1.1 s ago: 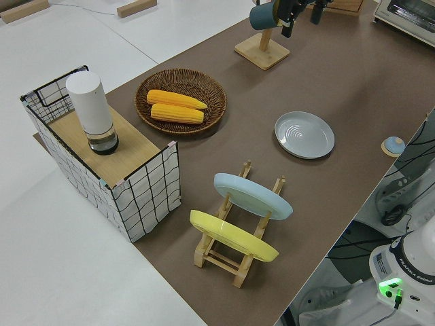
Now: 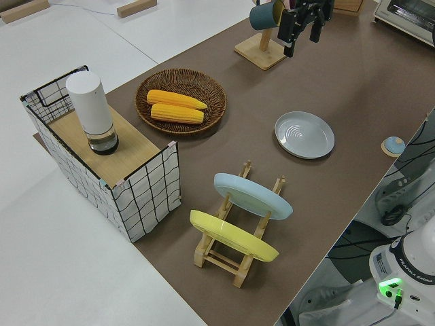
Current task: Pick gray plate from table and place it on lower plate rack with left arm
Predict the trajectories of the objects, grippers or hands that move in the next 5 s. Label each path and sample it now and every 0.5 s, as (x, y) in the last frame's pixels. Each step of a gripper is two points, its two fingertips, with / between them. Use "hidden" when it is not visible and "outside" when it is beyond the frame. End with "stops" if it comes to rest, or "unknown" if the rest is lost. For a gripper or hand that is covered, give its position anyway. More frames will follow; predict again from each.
gray plate: (304, 135) (304, 135) (304, 135) (304, 135) (304, 135) (304, 135) (305, 134) (305, 131) (303, 128) (302, 106) (295, 110)
black robot gripper: (288, 55)/(314, 41) (283, 92)/(307, 77) (279, 121)/(301, 105) (280, 136)/(299, 121) (282, 146)/(300, 131) (285, 155)/(301, 141) (289, 154)/(296, 147) (289, 147)/(293, 143) (288, 139)/(291, 135) (286, 116)/(289, 112) (280, 113)/(283, 109)

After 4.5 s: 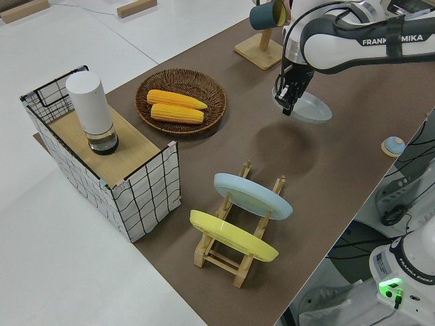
gray plate: (302, 105) (294, 110) (287, 116) (280, 123) (272, 137) (266, 149) (267, 156) (267, 162) (267, 165) stops
black robot gripper: (286, 114)/(289, 110) (280, 113)/(283, 109) (274, 112)/(277, 109) (268, 113)/(272, 110) (267, 124)/(270, 121) (267, 133)/(270, 131) (269, 139)/(272, 139) (270, 145)/(274, 146) (272, 139)/(278, 142) (274, 123)/(284, 126) (276, 102)/(291, 101)

